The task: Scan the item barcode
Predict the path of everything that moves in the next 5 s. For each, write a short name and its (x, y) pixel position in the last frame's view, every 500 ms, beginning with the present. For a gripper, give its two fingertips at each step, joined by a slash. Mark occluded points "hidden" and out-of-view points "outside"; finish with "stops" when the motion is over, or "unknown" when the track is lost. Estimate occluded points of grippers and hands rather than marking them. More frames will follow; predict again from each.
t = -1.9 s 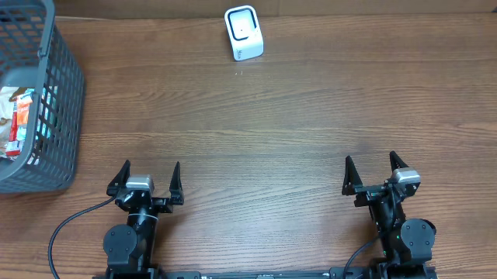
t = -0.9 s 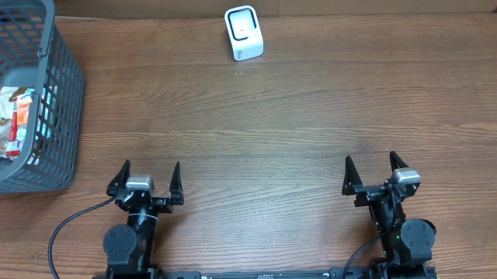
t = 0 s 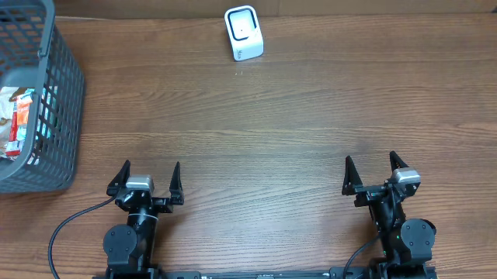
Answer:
robot's left gripper: (130, 163)/(173, 164) (130, 163)/(173, 164) (131, 163)/(173, 164) (130, 163)/(173, 164) (130, 163)/(173, 164) (130, 163)/(173, 164) (130, 163)/(173, 164) (131, 166)/(174, 168) (66, 193)/(133, 197) (39, 145)/(113, 145) (79, 73)/(136, 73)

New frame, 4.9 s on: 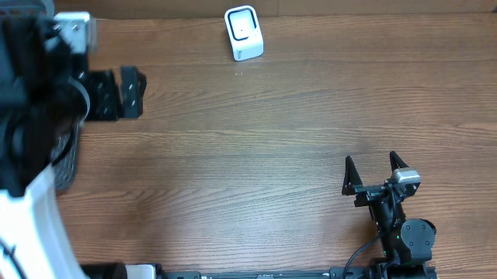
robot's left gripper: (81, 77)/(139, 76) (0, 71)/(60, 58) outside/(7, 69) outside/(18, 90) outside/(34, 102) outside/(7, 97) outside/(10, 80) outside/(17, 77) outside/(7, 67) outside/(14, 72) outside/(21, 86)

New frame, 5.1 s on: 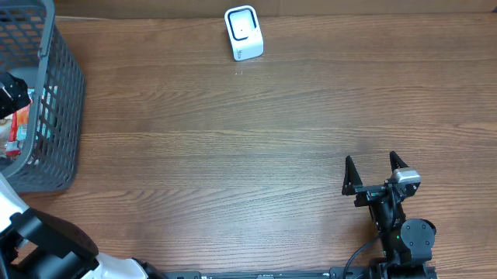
teal wipes packet: (37, 113) (37, 113) (37, 113) (37, 113) (36, 112) (35, 111) (32, 108) (8, 87) hidden (87, 54) (160, 74)
small orange packet: (24, 112) (24, 112) (24, 112) (24, 112) hidden hidden (23, 109) (2, 87) hidden (78, 53) (151, 72)
green-lidded Knorr jar: hidden hidden hidden hidden hidden hidden hidden hidden hidden (112, 70) (171, 91)
robot's left gripper: outside/(21, 87) outside/(36, 109) (3, 120)/(44, 114) (11, 119)/(50, 116) (27, 128)/(60, 124) (37, 124)/(57, 122) (37, 123)/(55, 120) (2, 99)/(24, 95) outside (41, 64)/(70, 59) (157, 86)/(182, 90)

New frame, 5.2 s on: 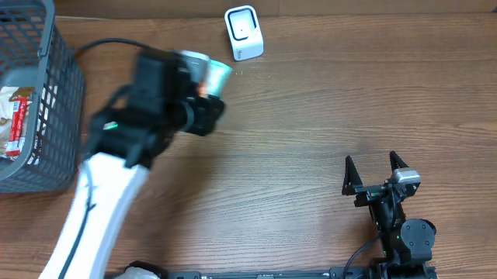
teal wipes packet: (208, 87) (270, 117) (319, 140) hidden hidden hidden (318, 152) stops
robot's left gripper: (195, 100)/(218, 106) (274, 120)/(293, 129) (304, 141)/(321, 151) (307, 145)/(324, 154) (302, 149)/(323, 161) (297, 146)/(330, 164) (301, 137)/(336, 156) (300, 136)/(329, 153) (305, 137)/(323, 148) (304, 138)/(314, 144) (267, 131)/(274, 135)

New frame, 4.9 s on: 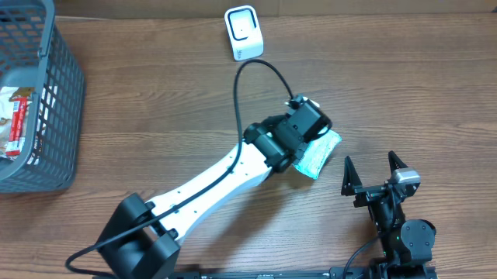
robot's left gripper: (278, 130)/(287, 135) (240, 134)/(246, 137) (226, 154)/(232, 157) (218, 149)/(243, 161) (263, 137)/(294, 152) (288, 148)/(313, 160) (295, 154)/(311, 161) (296, 157)/(308, 162) (299, 161)/(308, 164) (297, 163)/(307, 167) (304, 166)/(304, 166)

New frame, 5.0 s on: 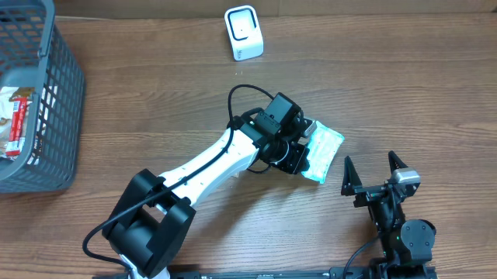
teal wipes packet: (320, 152) (323, 164) (311, 180) (296, 198) (297, 200) (297, 200) (297, 201) (298, 201) (298, 201) (293, 196) (286, 189)
robot's left gripper: (304, 166)/(304, 166) (311, 158)/(311, 158) (300, 165)/(300, 165) (280, 165)/(281, 165) (279, 188)/(283, 189) (280, 208)/(291, 212) (280, 209)/(291, 208) (280, 208)/(289, 205) (284, 214)/(293, 210) (283, 209)/(287, 207) (265, 182)/(267, 180)

